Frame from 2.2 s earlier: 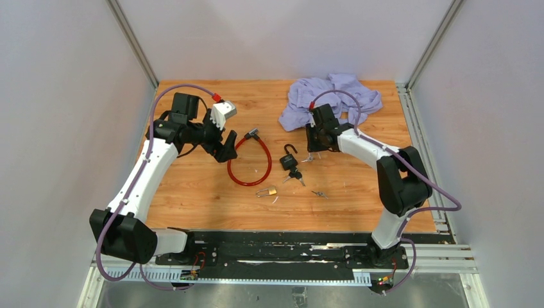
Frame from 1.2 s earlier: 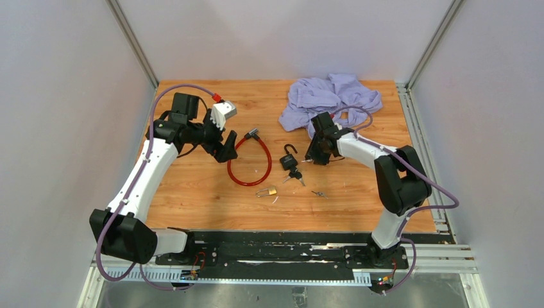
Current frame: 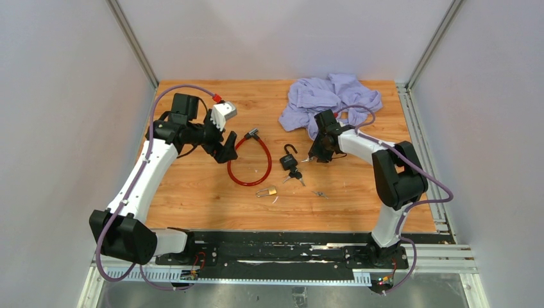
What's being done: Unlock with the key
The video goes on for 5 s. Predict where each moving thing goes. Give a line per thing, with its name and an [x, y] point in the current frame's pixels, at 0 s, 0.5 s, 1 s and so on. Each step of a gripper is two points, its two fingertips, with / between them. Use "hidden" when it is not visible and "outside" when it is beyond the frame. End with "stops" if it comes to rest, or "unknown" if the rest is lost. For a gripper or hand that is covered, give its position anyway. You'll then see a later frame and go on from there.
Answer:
silver keys on a ring: [309, 158] [309, 158] [308, 158] [306, 159] [305, 159] [305, 160] [305, 160] [306, 159] [304, 156] [286, 160] [271, 167]
robot's left gripper: [223, 140]/[237, 156] [224, 141]/[237, 157] [224, 141]/[237, 157] [224, 142]/[237, 157] [224, 142]/[237, 157] [224, 143]/[237, 159] [224, 143]/[237, 159] [224, 143]/[237, 159] [225, 145]/[238, 161] [239, 150]/[247, 170] [253, 158]/[257, 180]
robot's right gripper: [312, 157]/[318, 160] [311, 156]/[316, 158] [313, 156]/[315, 157] [314, 158]/[319, 161] [312, 158]/[317, 162] [309, 157]/[312, 161] [310, 159]/[311, 160] [310, 159]/[311, 159] [310, 151]/[310, 152] [290, 156]/[290, 156] [272, 162]/[273, 162]

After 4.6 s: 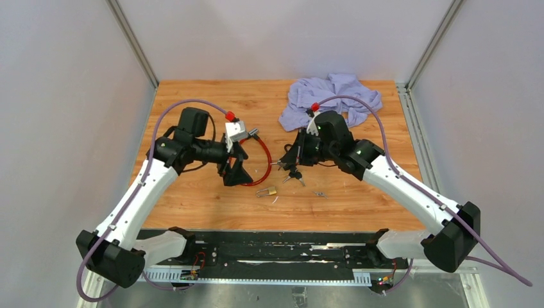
silver keys on a ring: [278, 164] [269, 167] [263, 170] [261, 171] [255, 174] [244, 180] [248, 178] [248, 177] [249, 179] [253, 175] [270, 166]
robot's left gripper: [247, 158]/[253, 179] [255, 156]/[258, 177] [258, 163]/[258, 177] [257, 168]/[258, 170] [249, 165]/[249, 165] [236, 169]/[236, 169] [244, 166]/[244, 166] [246, 166]/[246, 166] [245, 165]/[245, 165] [244, 159]/[242, 162] [235, 126]/[238, 155]
robot's right gripper: [283, 159]/[283, 159] [270, 163]/[270, 163] [267, 164]/[268, 165] [265, 166]/[266, 166] [261, 166]/[266, 166] [258, 155]/[262, 156] [251, 167]/[253, 167] [251, 172]/[251, 172] [247, 177]/[247, 177] [247, 176]/[247, 176] [268, 164]/[268, 164]

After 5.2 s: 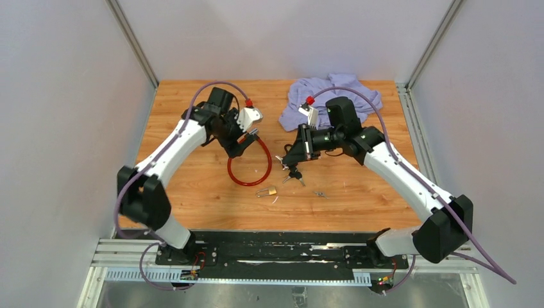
red cable lock: [250, 158] [250, 158] [250, 158] [251, 159] [252, 161] [238, 130] [233, 151] [230, 170] [230, 173] stops
silver keys on a ring: [282, 162] [292, 165] [293, 165] [292, 163] [293, 161] [296, 157] [287, 173] [278, 187] [269, 186] stops
robot's left gripper: [231, 136]/[242, 154] [239, 129]/[252, 138] [240, 134]/[250, 140] [245, 139]/[250, 143] [248, 140]/[249, 141] [240, 106]/[241, 107] [231, 144]/[231, 145] [235, 155]/[235, 157] [236, 160]/[236, 162] stops
robot's right gripper: [283, 162]/[283, 162] [293, 163]/[293, 163] [294, 163]/[294, 163] [293, 162]/[294, 161] [294, 159]/[294, 159] [294, 153]/[295, 153] [287, 173]/[287, 173] [276, 183]/[276, 183] [268, 182]/[268, 182] [262, 184]/[263, 183] [263, 182]/[263, 181]

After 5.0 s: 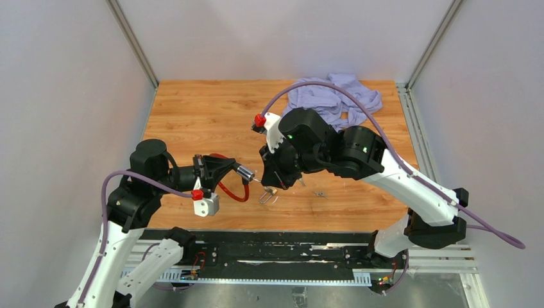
red cable lock: [230, 176] [230, 175] [230, 175] [229, 175] [228, 174] [226, 173] [225, 173] [229, 168] [230, 166] [231, 165] [237, 166]
silver keys on a ring: [265, 187] [264, 186] [264, 185] [263, 184] [260, 182] [255, 181] [253, 180] [257, 162] [257, 151] [258, 146] [261, 143]
robot's left gripper: [236, 162]/[236, 164] [235, 162]/[235, 163] [235, 162]/[235, 163] [234, 161]/[234, 163] [234, 160]/[234, 162] [231, 159]/[231, 160] [231, 159]/[231, 161] [231, 146]/[231, 148] [230, 144]/[231, 145] [230, 142]/[231, 144] [230, 129]/[241, 160]
robot's right gripper: [263, 182]/[263, 181] [262, 182]/[263, 181] [263, 180]/[263, 180] [262, 179]/[262, 178] [259, 178]/[260, 178] [254, 177]/[255, 176] [251, 174]/[251, 174] [262, 176]/[275, 163] [250, 175]/[260, 163] [251, 175]/[256, 169] [260, 171]/[261, 170]

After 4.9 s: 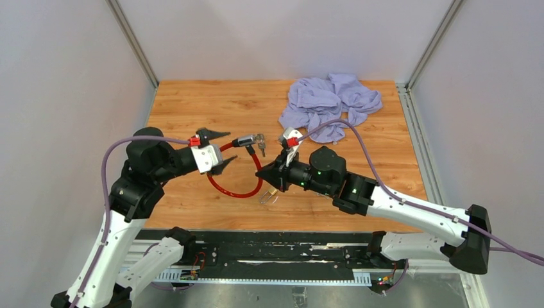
red cable lock: [235, 166] [247, 170] [250, 179] [256, 185] [249, 184] [249, 184] [249, 184] [245, 184] [241, 184] [239, 187] [238, 189]
silver keys on a ring: [261, 143] [263, 140] [253, 152] [251, 156] [253, 158] [259, 160] [264, 160] [266, 162] [266, 165] [265, 169] [262, 173]
robot's left gripper: [231, 134]/[238, 154] [242, 139]/[250, 171] [248, 156]/[249, 167] [246, 163]/[246, 171] [246, 165]/[246, 173] [246, 163]/[247, 176] [246, 162]/[247, 179] [246, 169]/[247, 172] [244, 168]/[245, 172] [242, 174]/[243, 178] [242, 175]/[242, 179]
robot's right gripper: [257, 170]/[258, 169] [268, 174]/[269, 172] [269, 178]/[270, 177] [270, 183]/[273, 177] [254, 184]/[259, 170] [256, 184]/[256, 182] [262, 182]/[262, 180] [260, 184]/[264, 172] [270, 172]/[273, 161] [268, 166]/[270, 160] [265, 172]/[265, 169]

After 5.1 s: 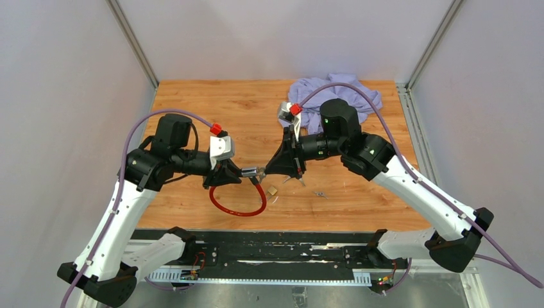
red cable lock: [238, 190] [236, 189] [236, 189] [236, 188] [232, 184] [225, 171] [233, 171] [231, 163] [225, 148] [219, 143] [220, 145]
silver keys on a ring: [261, 174] [262, 170] [261, 172] [261, 172] [259, 170] [255, 167] [250, 161] [250, 136] [248, 104] [244, 108] [244, 111]
robot's left gripper: [242, 175]/[242, 179] [241, 175]/[241, 179] [241, 175]/[241, 179] [241, 174]/[241, 178] [239, 170]/[239, 175] [230, 153]/[231, 158] [226, 149]/[227, 154] [224, 131]/[225, 136] [217, 102]/[219, 106] [220, 110]/[221, 113] [222, 119]/[223, 121]
robot's right gripper: [264, 171]/[264, 170] [264, 175]/[265, 168] [264, 170]/[265, 165] [262, 169]/[263, 165] [259, 164]/[259, 164] [253, 159]/[253, 159] [247, 160]/[247, 160] [268, 143]/[277, 141] [288, 152]/[303, 147] [294, 162]/[310, 158] [295, 163]/[311, 160]

